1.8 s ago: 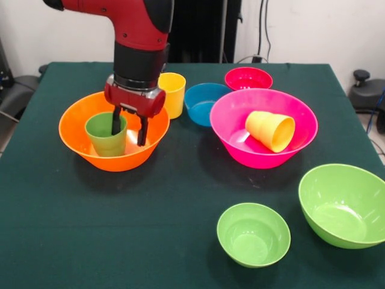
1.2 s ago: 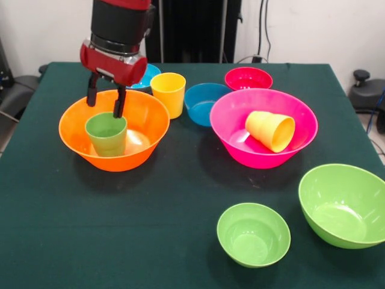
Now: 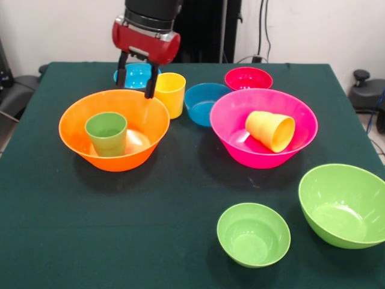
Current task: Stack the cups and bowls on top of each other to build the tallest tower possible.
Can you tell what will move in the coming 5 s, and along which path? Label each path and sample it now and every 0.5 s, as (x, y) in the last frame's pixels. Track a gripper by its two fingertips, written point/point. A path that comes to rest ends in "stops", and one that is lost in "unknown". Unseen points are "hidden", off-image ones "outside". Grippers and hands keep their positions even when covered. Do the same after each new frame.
gripper: (147, 99)/(126, 91) (161, 93)/(140, 86) (172, 89)/(151, 82) (183, 83)/(162, 76) (178, 80)/(158, 71) (176, 76)/(156, 67) (189, 75)/(169, 66) (196, 76)/(176, 67) (208, 82)/(188, 72) (222, 91)/(201, 81) (227, 102)/(206, 91)

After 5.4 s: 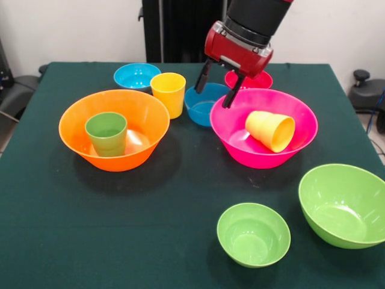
large pink bowl: (264, 128) (264, 128) (264, 128) (264, 128) (264, 128) (264, 128) (262, 126) (256, 123) (257, 123) (257, 125) (257, 132)
yellow cup: (271, 130) (271, 130) (271, 130) (271, 130) (271, 130) (271, 130) (268, 129) (243, 140) (245, 141) stops
gripper: (223, 108)/(203, 96) (216, 115)/(196, 104) (221, 129)/(201, 117) (233, 137)/(213, 126) (243, 139)/(222, 128) (238, 141)/(218, 130) (232, 150)/(212, 139) (231, 158)/(210, 147) (227, 159)/(207, 149) (227, 159)/(207, 149) (236, 150)/(215, 140)

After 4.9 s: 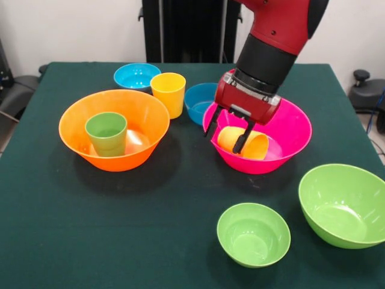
gripper: (233, 154)/(213, 143) (226, 140)/(204, 130) (224, 134)/(201, 125) (250, 125)/(228, 117) (271, 118)/(248, 109) (285, 108)/(263, 98) (287, 107)/(265, 96) (284, 122)/(263, 109) (286, 143)/(265, 130) (291, 153)/(269, 139) (284, 153)/(262, 140)

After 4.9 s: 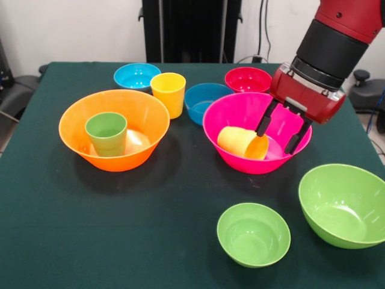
gripper: (285, 153)/(264, 139) (284, 156)/(263, 142) (294, 164)/(272, 149) (304, 165)/(282, 150) (298, 167)/(277, 152) (294, 170)/(273, 155) (281, 181)/(261, 166) (278, 187)/(257, 172) (276, 190)/(255, 175) (261, 159)/(242, 144) (261, 133)/(242, 119)

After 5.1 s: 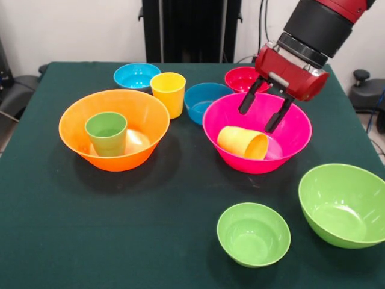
large pink bowl: (257, 132) (257, 132) (257, 132) (257, 132) (257, 132) (258, 132) (262, 129) stops
yellow cup: (243, 143) (243, 143) (243, 143) (243, 143) (243, 143) (244, 142) (248, 140) stops
gripper: (264, 132)/(245, 117) (273, 131)/(254, 117) (266, 136)/(248, 122) (245, 157)/(227, 143) (234, 170)/(216, 155) (233, 171)/(216, 156) (241, 167)/(224, 153) (248, 163)/(231, 149) (258, 165)/(240, 150) (271, 175)/(252, 159) (270, 168)/(251, 152)

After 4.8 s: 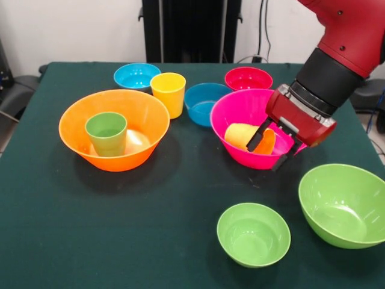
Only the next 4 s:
gripper: (272, 170)/(253, 154) (262, 152)/(244, 136) (261, 143)/(244, 127) (269, 144)/(251, 129) (289, 137)/(271, 122) (314, 120)/(295, 106) (319, 114)/(299, 100) (316, 116)/(297, 102) (317, 129)/(298, 114)

